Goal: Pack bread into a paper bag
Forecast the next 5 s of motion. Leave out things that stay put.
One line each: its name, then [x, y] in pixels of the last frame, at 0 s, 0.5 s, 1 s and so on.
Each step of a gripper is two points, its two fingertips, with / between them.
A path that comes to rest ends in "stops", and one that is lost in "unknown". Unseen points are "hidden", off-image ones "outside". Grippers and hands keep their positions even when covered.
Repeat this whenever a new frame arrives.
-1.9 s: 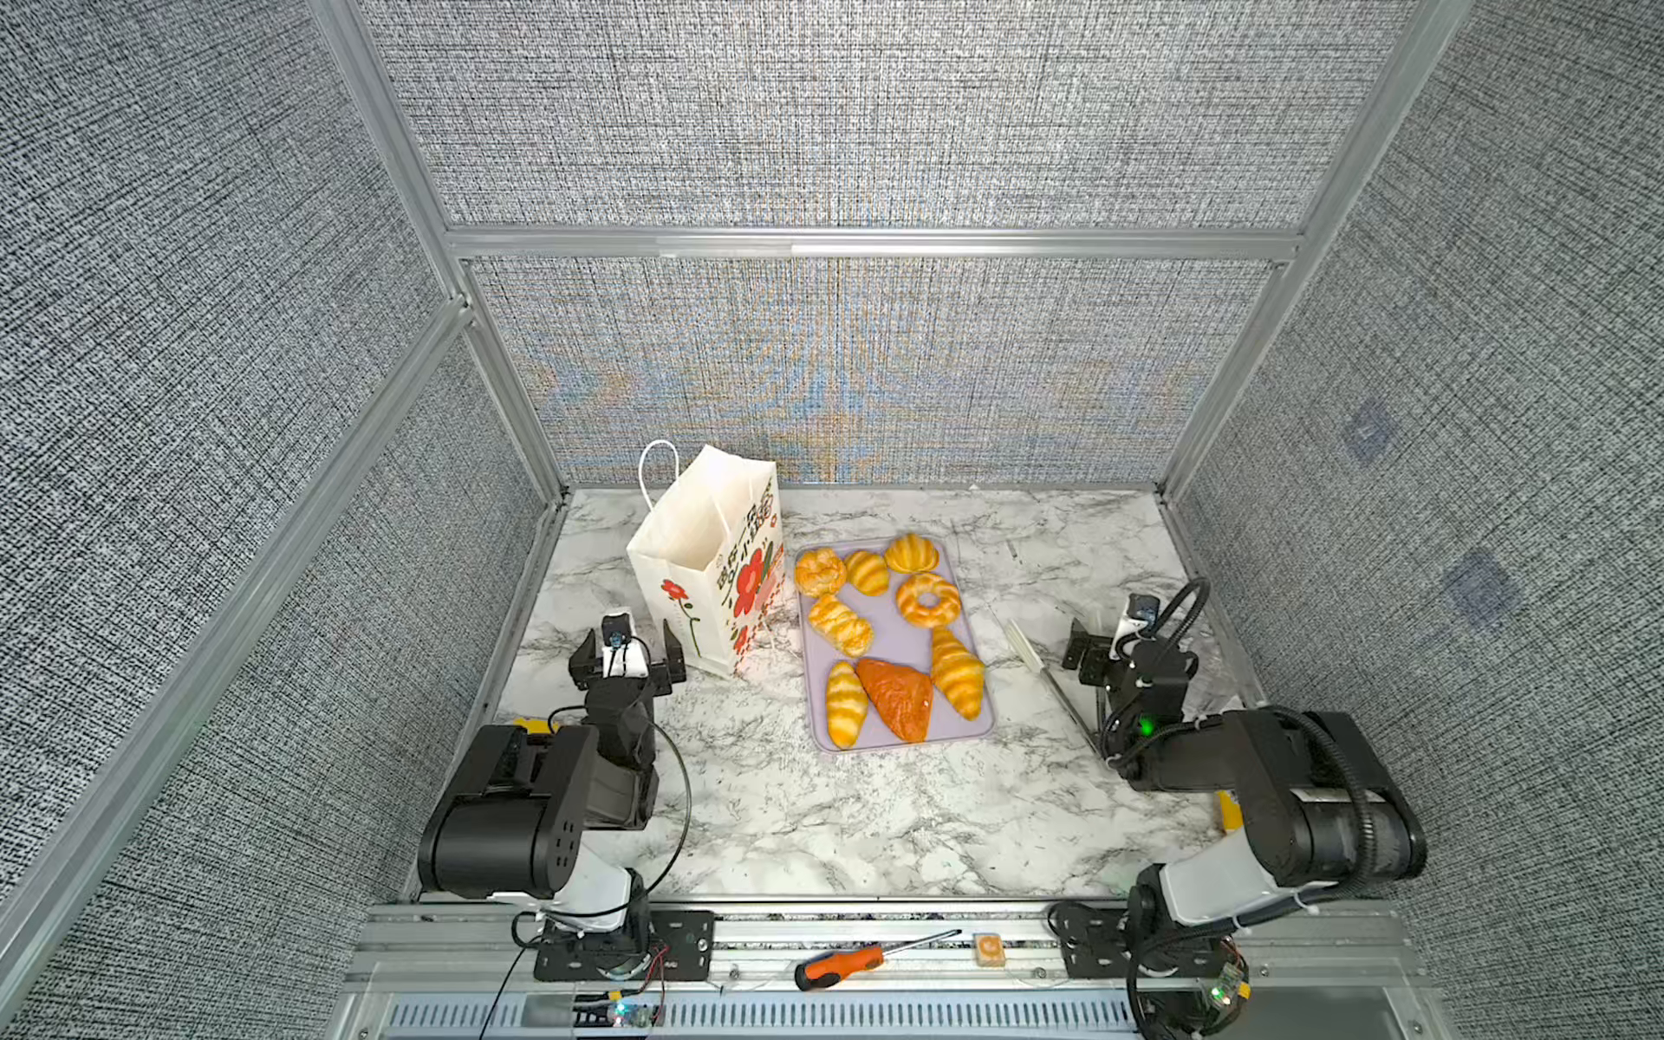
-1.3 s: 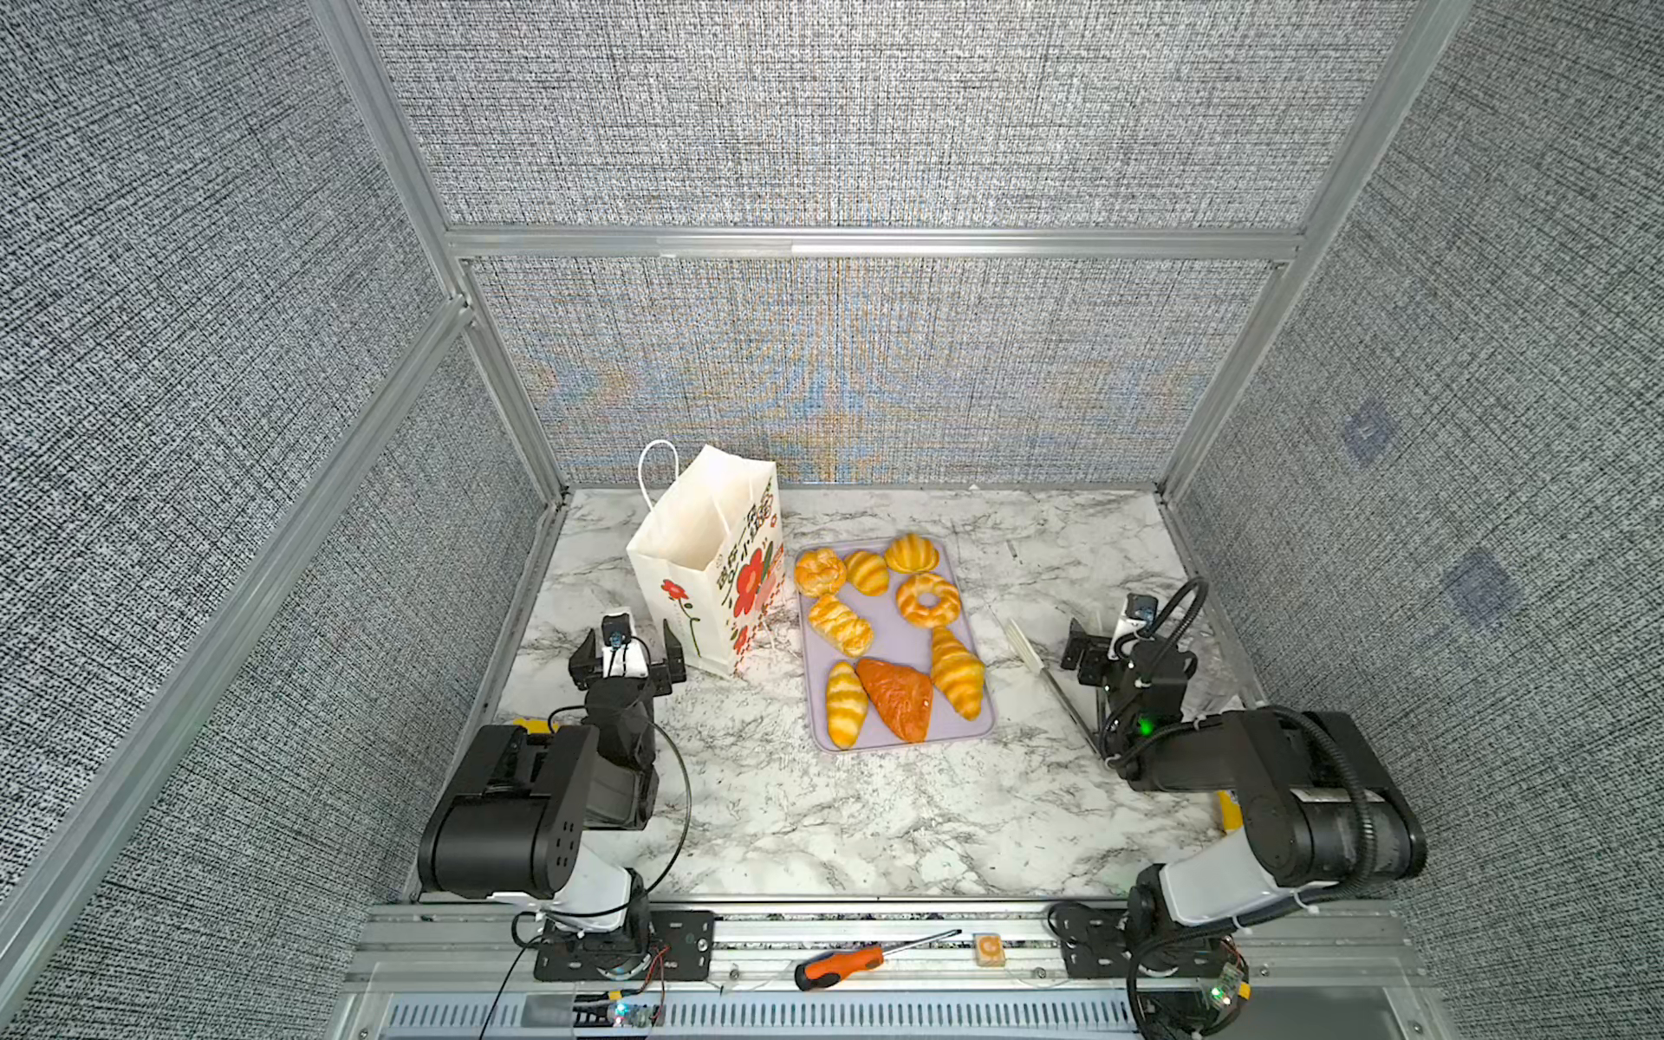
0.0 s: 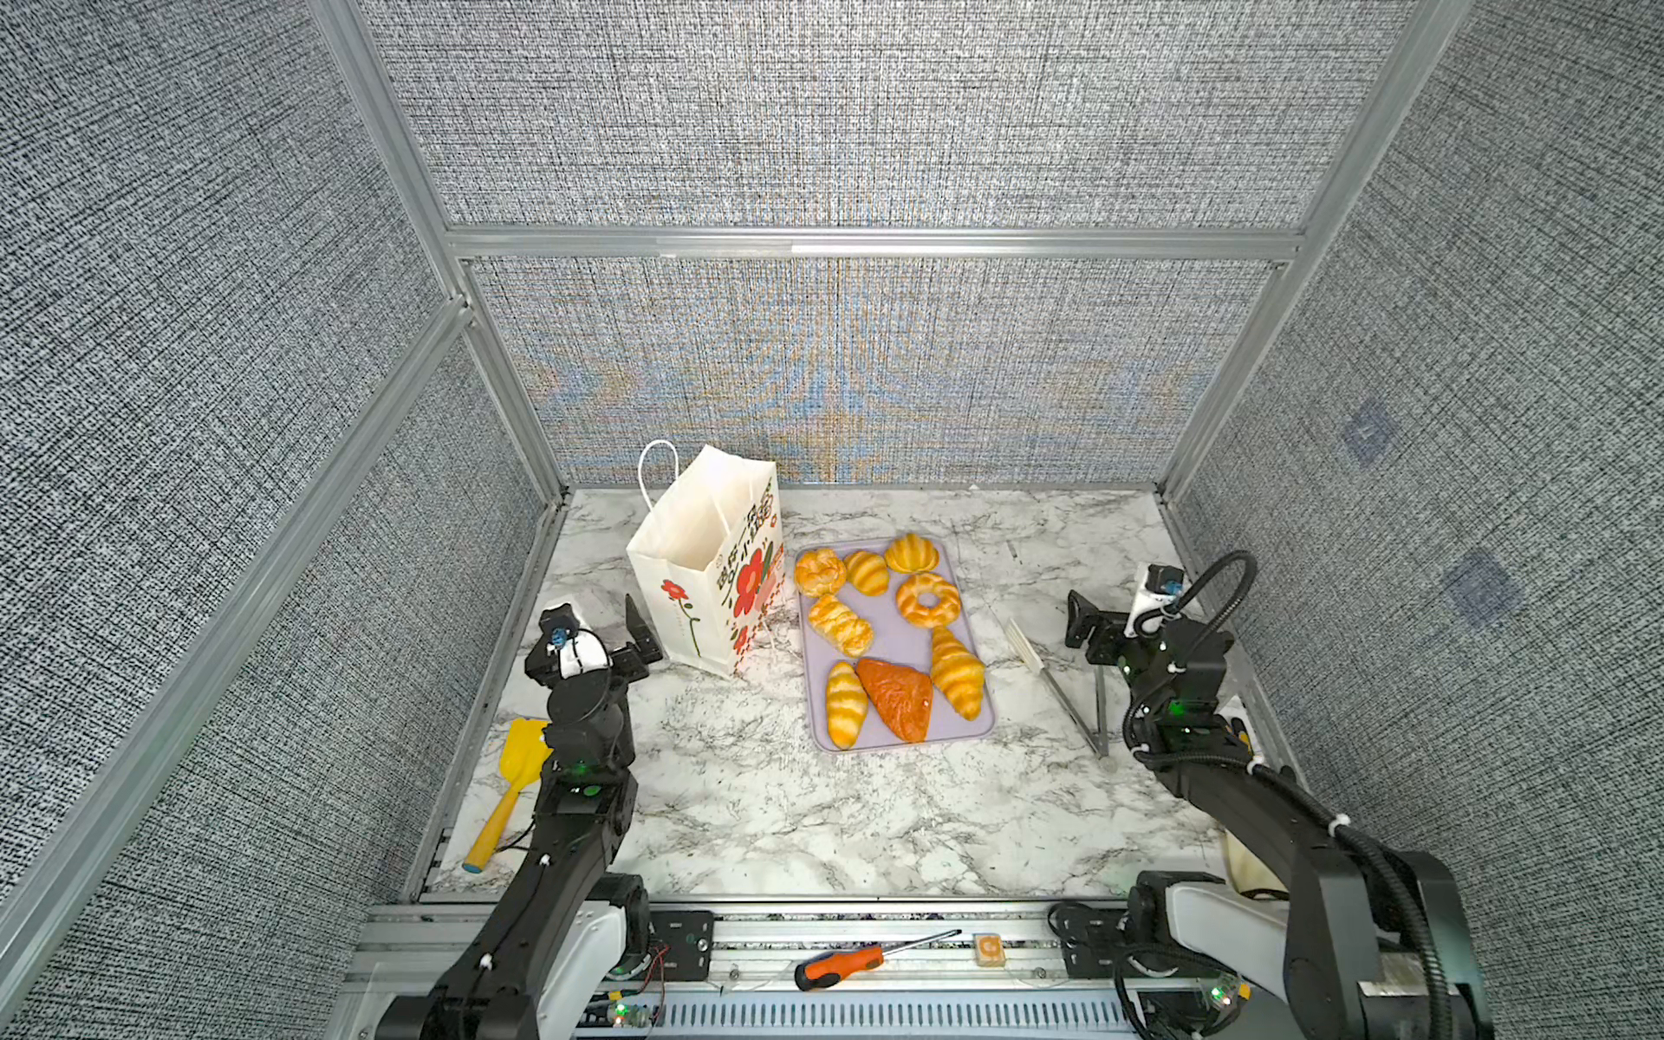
robot's left gripper: [555, 622]/[629, 598] [539, 568]/[619, 548] [586, 489]/[657, 490] [621, 496]/[666, 499] [641, 499]/[665, 500] [655, 502]/[665, 503] [658, 507]/[661, 507] [648, 525]/[650, 524] [652, 526]/[654, 524] [645, 531]/[665, 519] [631, 538]/[672, 520]
robot's right gripper: [1072, 594]/[1136, 600] [1053, 600]/[1111, 605] [1047, 616]/[1105, 618] [1046, 621]/[1103, 623] [1045, 622]/[1103, 623] [1044, 626]/[1101, 627] [1043, 628]/[1100, 629] [1042, 628]/[1097, 630] [1047, 628]/[1096, 634] [1068, 649]/[1109, 658] [1081, 671]/[1104, 678]

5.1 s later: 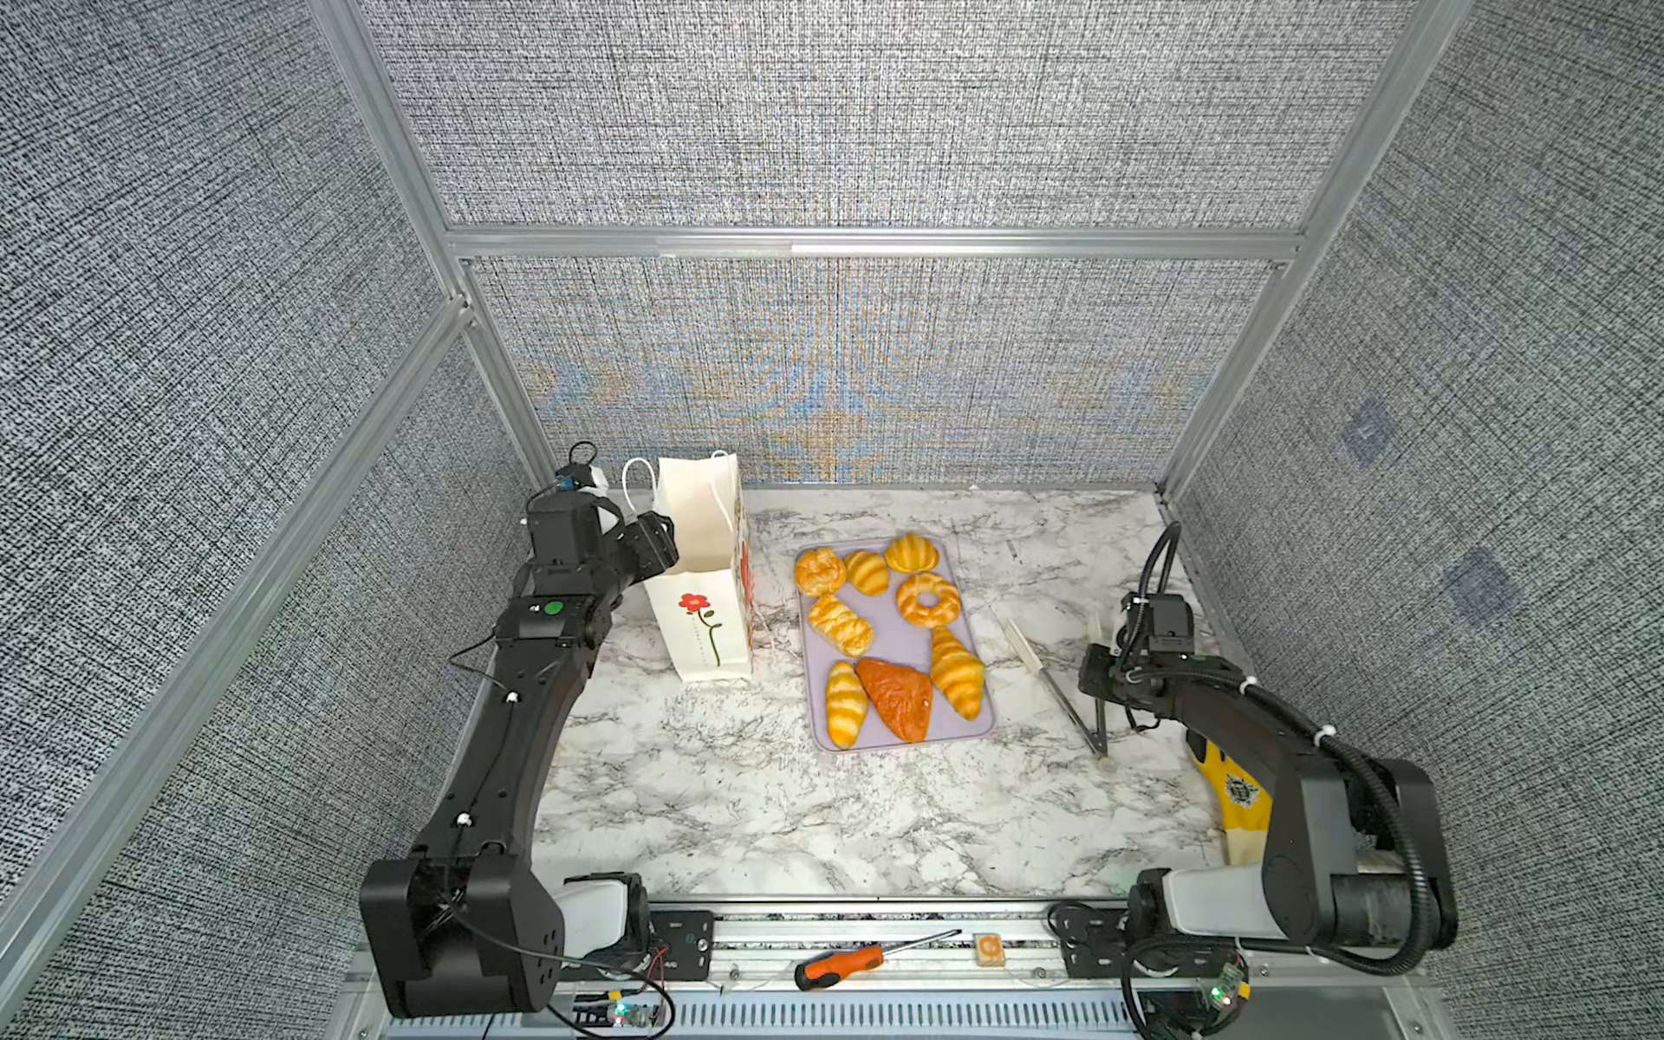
metal tongs with white slotted tips: [1069, 679] [1069, 679] [1068, 677] [1063, 669] [1057, 638] [1050, 593] [1027, 538] [1006, 517] [987, 502] [974, 490] [966, 485]
robot's left gripper: [627, 539]/[671, 522] [603, 549]/[655, 531] [619, 544]/[675, 530] [636, 537]/[693, 527] [656, 528]/[712, 521] [779, 494]/[831, 502] [870, 487]/[916, 509] [916, 477]/[949, 498] [945, 479]/[966, 494] stops
robot's right gripper: [1080, 673]/[1103, 680] [1081, 678]/[1104, 686] [1082, 679]/[1111, 688] [1081, 683]/[1094, 686] [1086, 658]/[1090, 659] [1067, 601]/[1070, 602] [1034, 552]/[1036, 553] [1008, 535]/[1009, 536] [984, 523]/[985, 525] [964, 515]/[965, 517] [955, 512]/[955, 514]

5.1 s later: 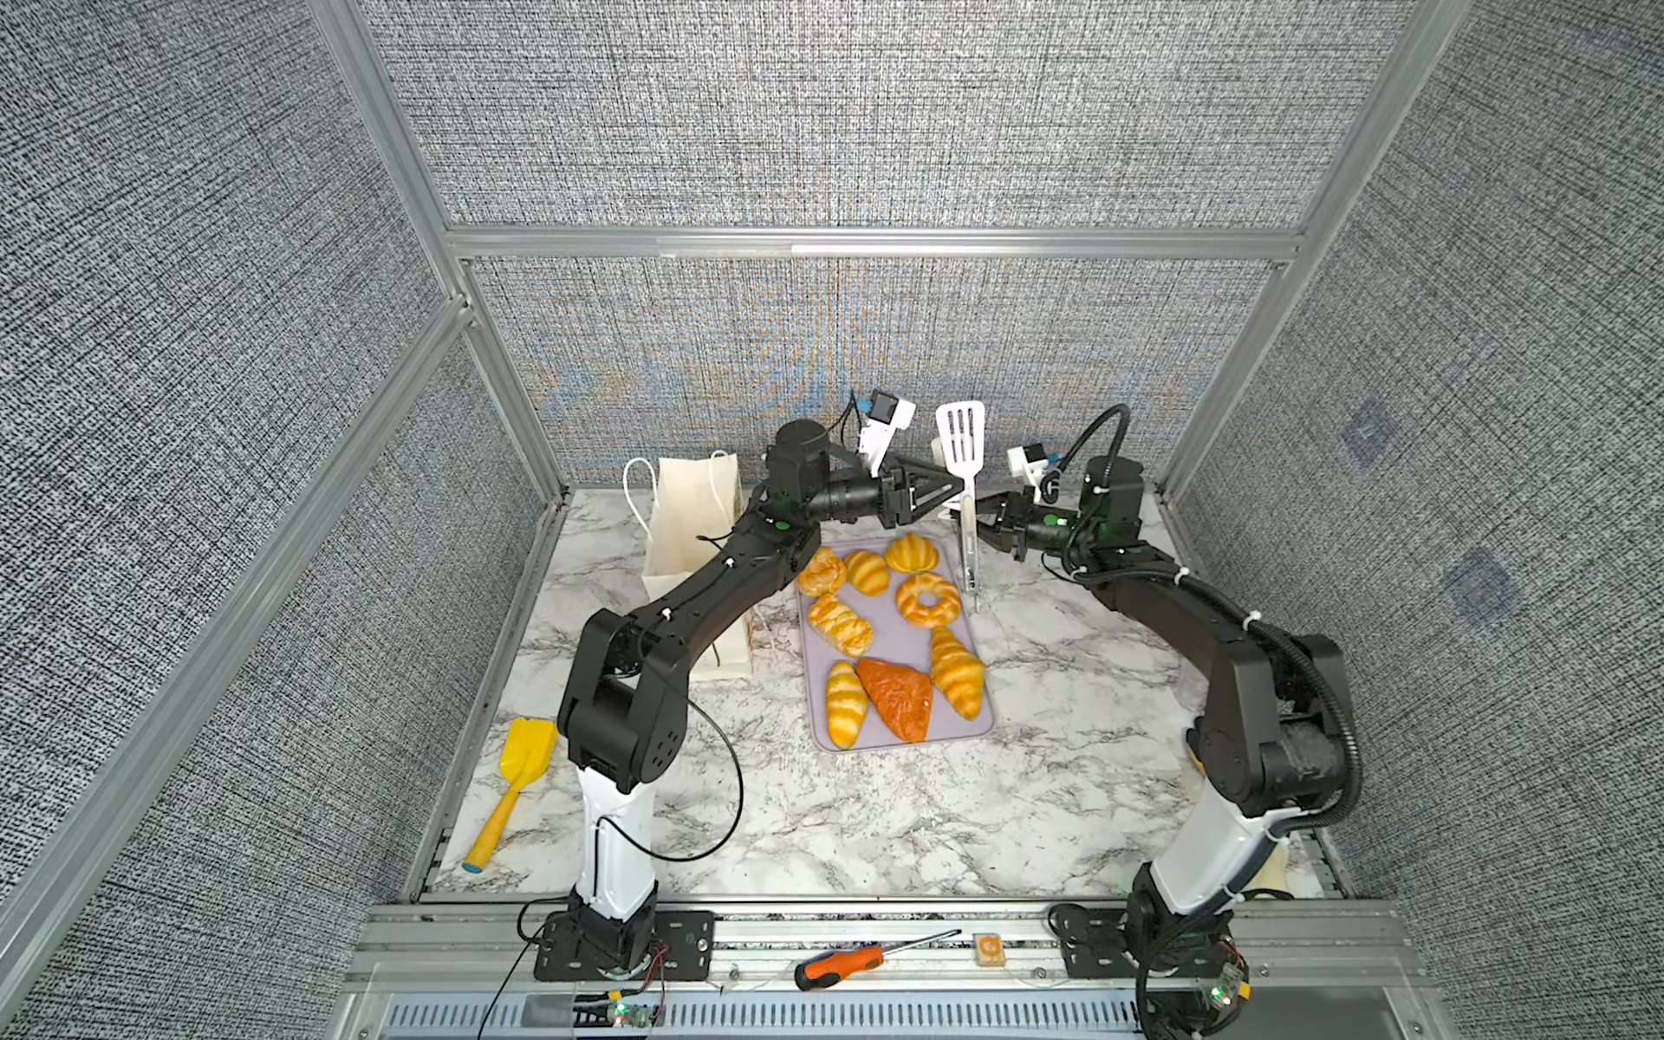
robot's left gripper: [953, 474]/[963, 484] [956, 477]/[965, 486] [958, 477]/[965, 485] [959, 479]/[963, 483] [961, 483]/[962, 485] [962, 473]/[963, 475] [968, 455]/[969, 458] [982, 459]/[983, 462] stops
robot's right gripper: [953, 511]/[953, 513] [947, 514]/[948, 516] [946, 514]/[947, 516] [945, 516]/[946, 517] [949, 514]/[950, 517] [988, 484]/[990, 505] [984, 501]/[981, 520] [974, 496]/[968, 508] [961, 493]/[957, 503] stops

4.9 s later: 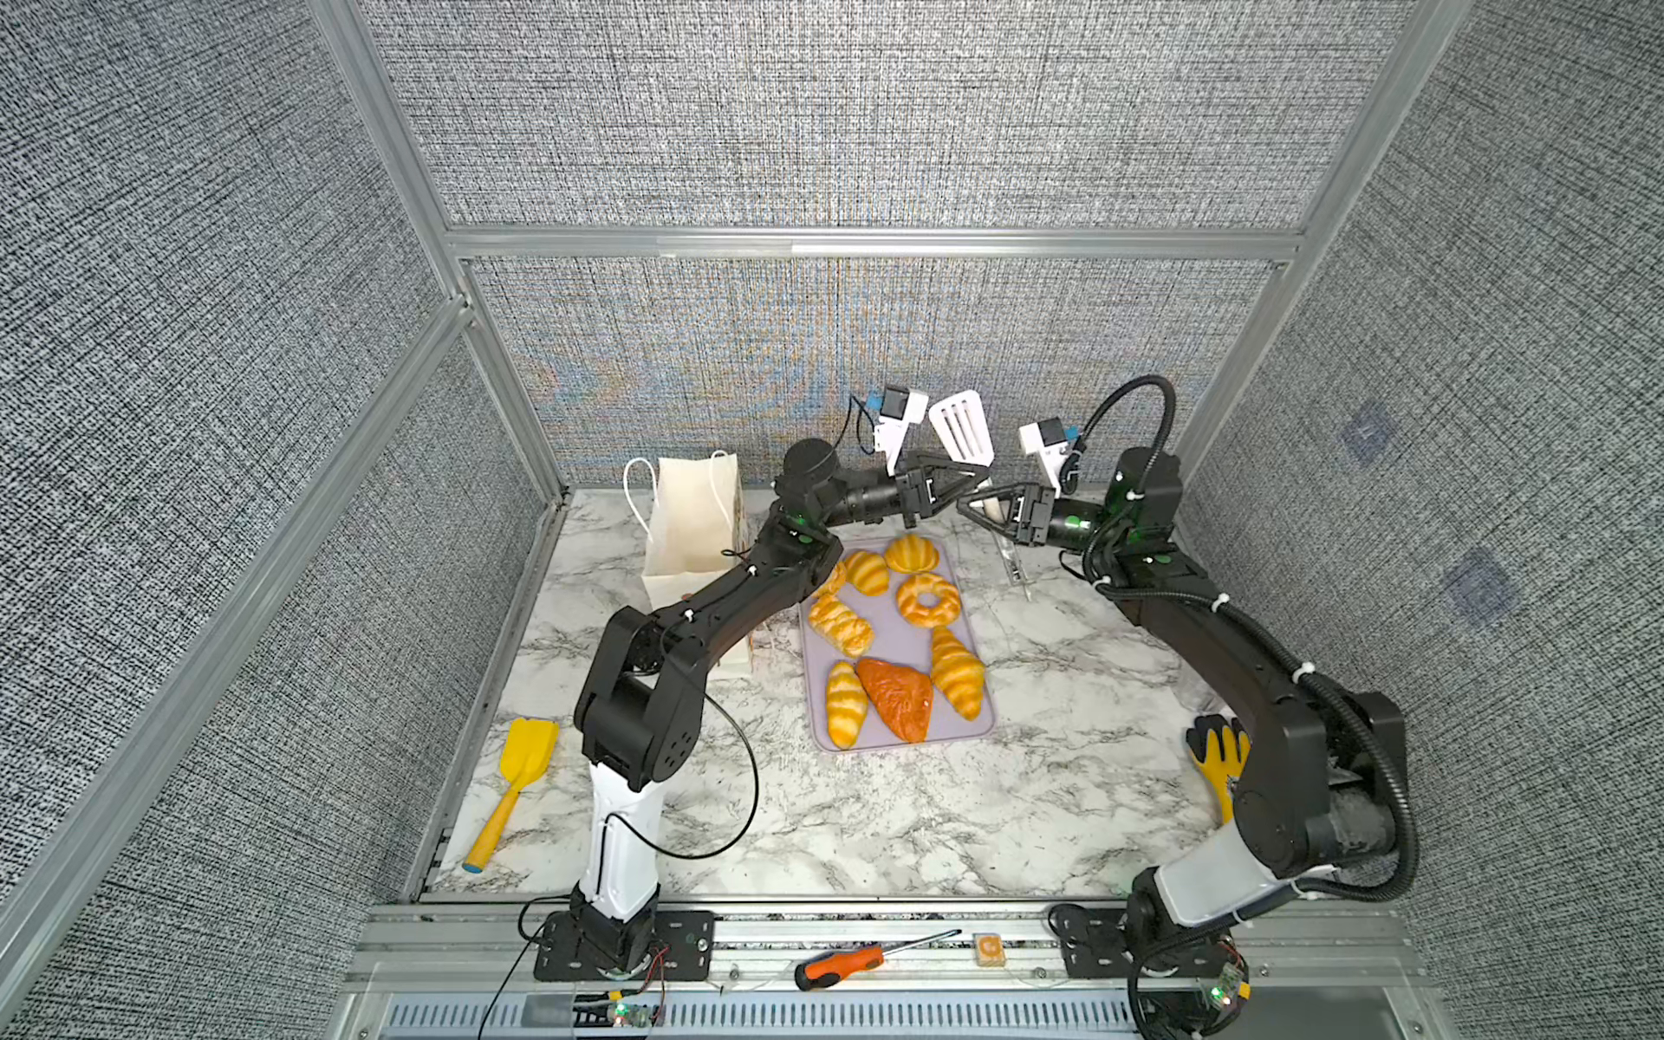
metal tongs with white slotted tips: [983, 478] [991, 481] [1009, 515] [1012, 566] [988, 624] [991, 668] [988, 694] stops
robot's left gripper: [986, 469]/[988, 471] [971, 477]/[976, 484] [940, 474]/[950, 481] [900, 473]/[926, 482] [830, 463]/[879, 478] [703, 479]/[780, 489] [603, 524]/[690, 518] [582, 546]/[668, 535] [565, 553]/[650, 537] stops
robot's right gripper: [960, 500]/[961, 505] [969, 507]/[977, 511] [990, 540]/[1013, 543] [998, 592]/[1033, 585] [984, 639]/[1021, 622] [989, 692]/[1030, 673] [992, 726]/[1034, 708] [995, 738]/[1040, 720] [990, 739]/[1033, 720] [993, 728]/[1030, 711] [1000, 724]/[1022, 713]

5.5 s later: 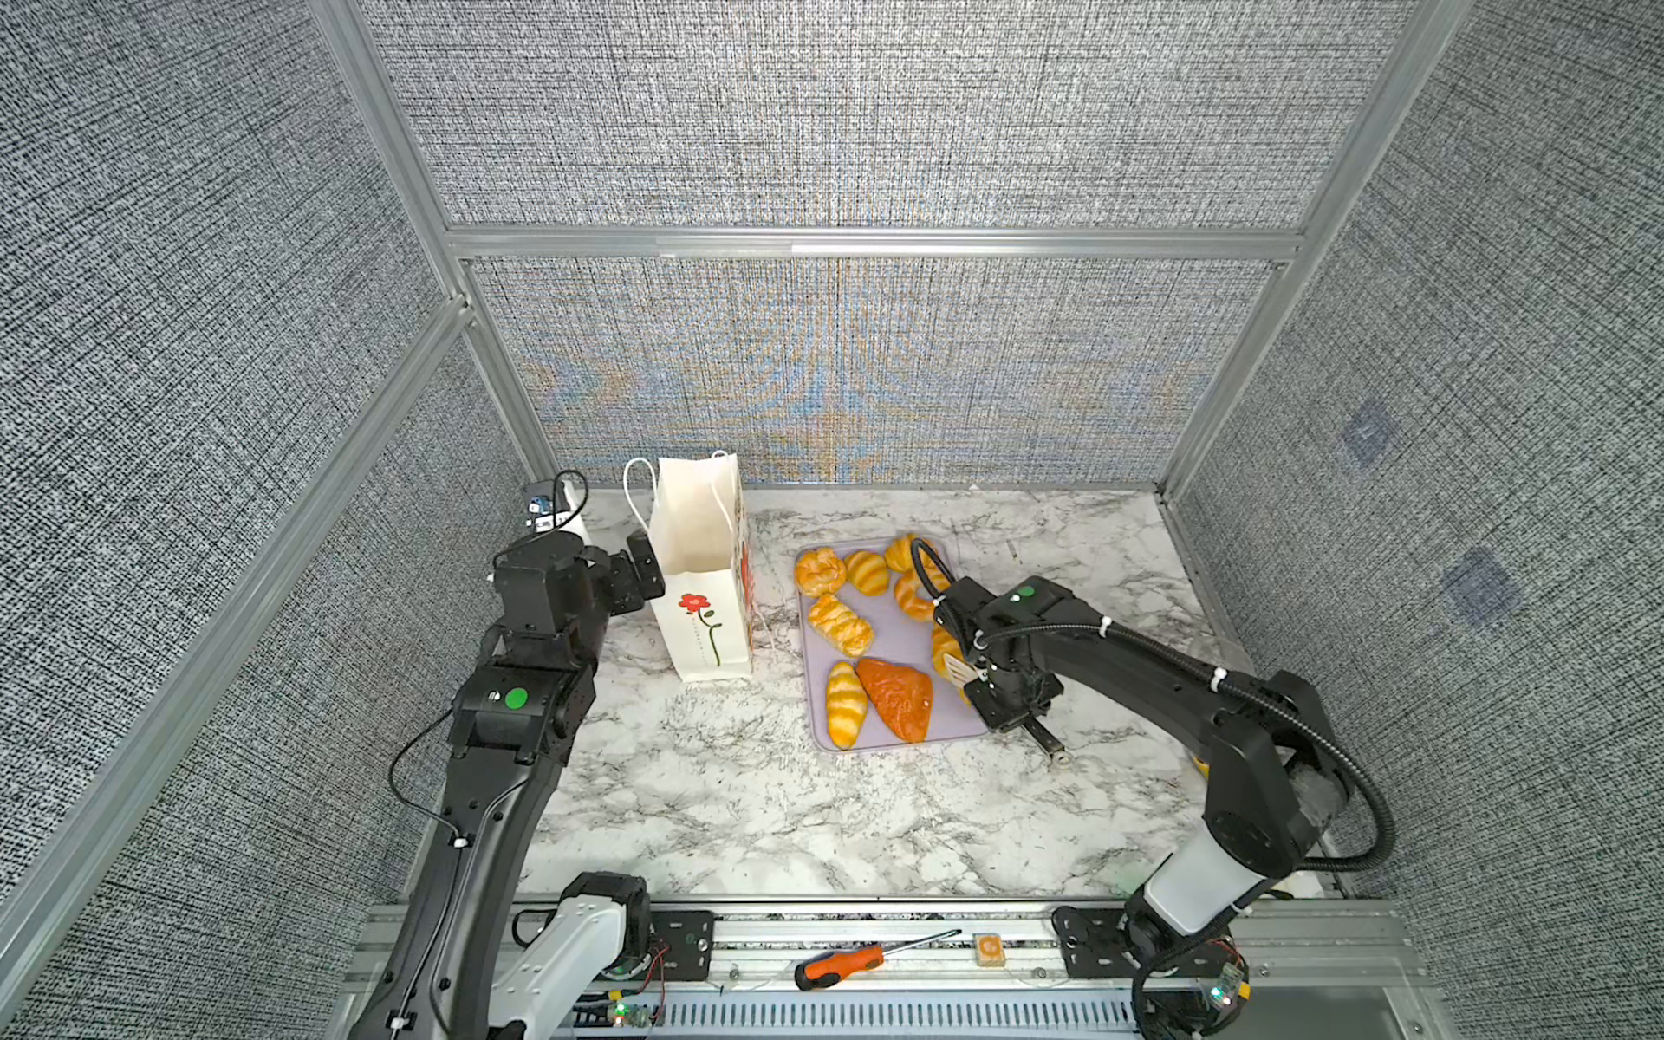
metal tongs with white slotted tips: [991, 692] [985, 679] [980, 666] [975, 653] [973, 644] [971, 635] [966, 614] [954, 601] [952, 601] [954, 595] [941, 588]
long golden croissant: [952, 653] [944, 637] [936, 621] [928, 606] [923, 593] [917, 580] [911, 555] [897, 541] [892, 541] [894, 536] [878, 523]
robot's left gripper: [556, 553]/[640, 535] [560, 556]/[638, 539] [585, 551]/[644, 537] [603, 545]/[650, 536] [631, 542]/[653, 539] [648, 542]/[654, 540] [656, 542]/[658, 541] [658, 549]/[660, 548] [662, 547]/[664, 546] [683, 546]/[684, 545] [670, 551]/[692, 534]
robot's right gripper: [1007, 722]/[1020, 715] [999, 705]/[1011, 699] [976, 689]/[988, 684] [971, 680]/[983, 676] [962, 661]/[974, 657] [961, 659]/[973, 654] [962, 638]/[974, 633] [951, 626]/[962, 621] stops

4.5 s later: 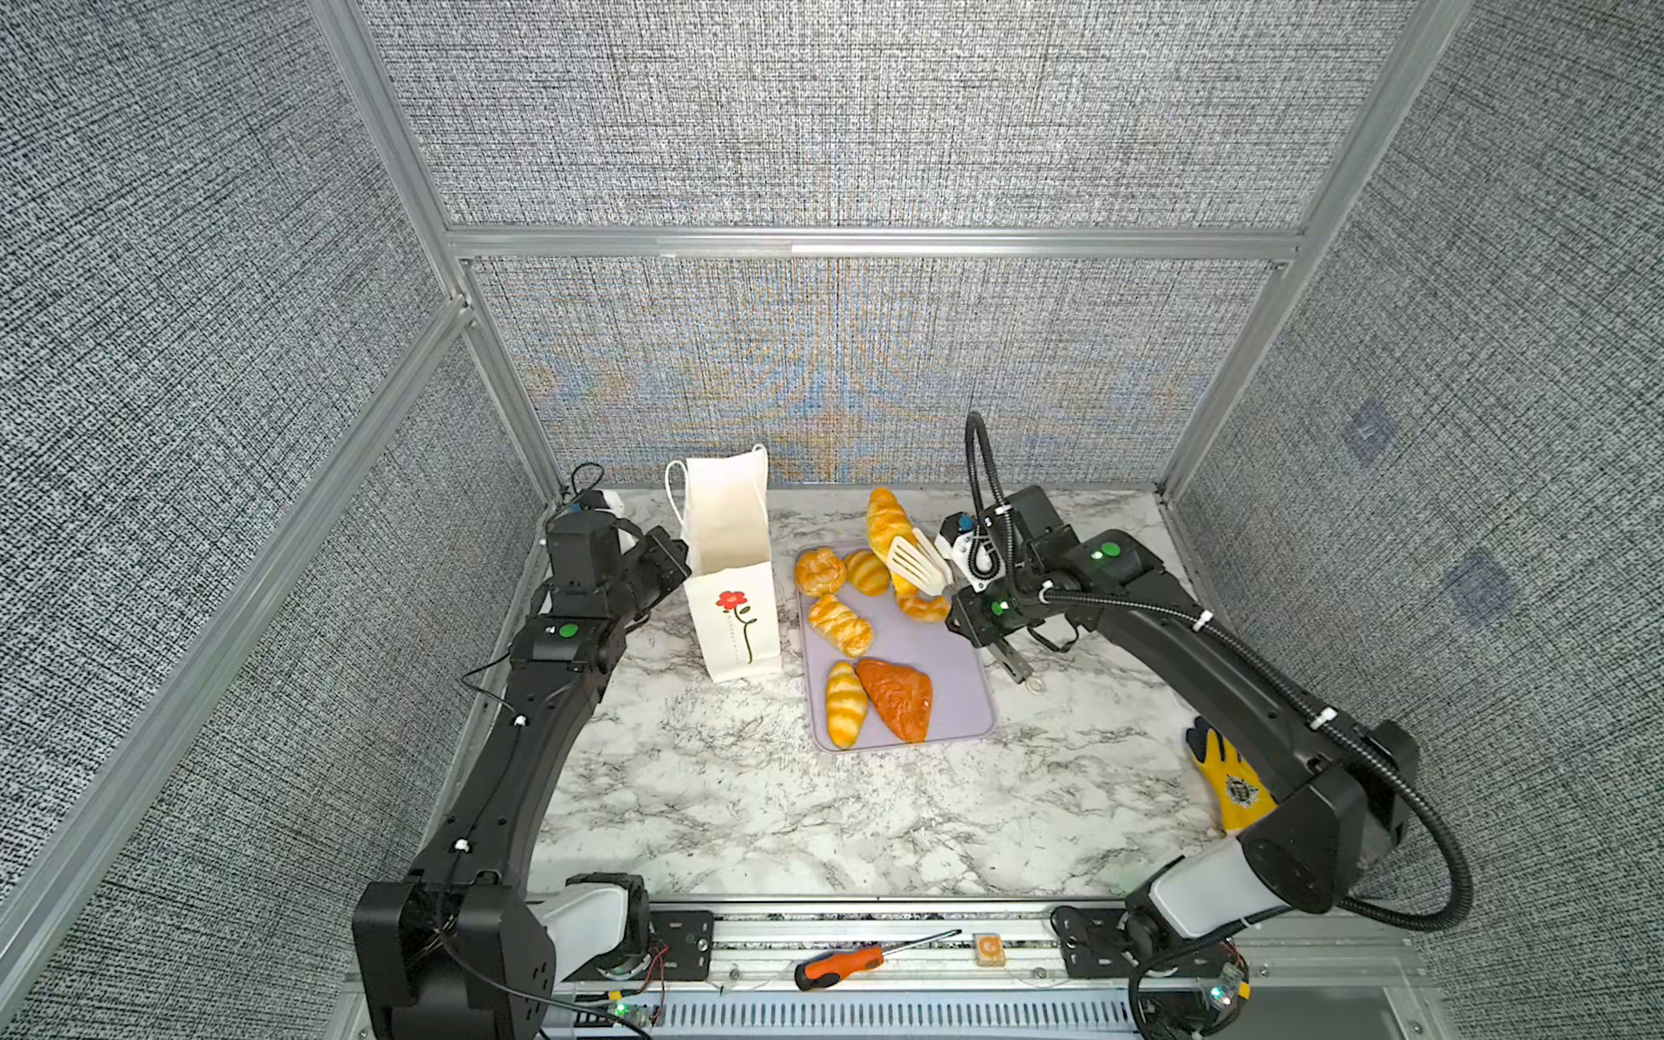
metal tongs with white slotted tips: [954, 595] [941, 588] [917, 580] [848, 565] [804, 555] [797, 553] [793, 550] [796, 544] [823, 547] [876, 583] [926, 642]
long golden croissant: [894, 536] [878, 523] [850, 509] [770, 493] [723, 487] [723, 494] [726, 508] [731, 523] hidden hidden hidden
robot's left gripper: [683, 546]/[684, 545] [670, 551]/[692, 534] [634, 554]/[680, 529] [623, 559]/[676, 535] [613, 577]/[677, 556] [614, 579]/[679, 561] [611, 581]/[678, 565] [610, 580]/[677, 564] [616, 585]/[685, 571] [634, 596]/[704, 585] [651, 616]/[722, 607]
robot's right gripper: [950, 625]/[961, 619] [942, 621]/[953, 616] [922, 606]/[932, 601] [837, 586]/[847, 579] [784, 585]/[795, 578] [786, 573]/[799, 566] [783, 579]/[808, 565] [784, 572]/[817, 554] [799, 569]/[831, 548] [871, 614]/[905, 592] [920, 668]/[955, 649]

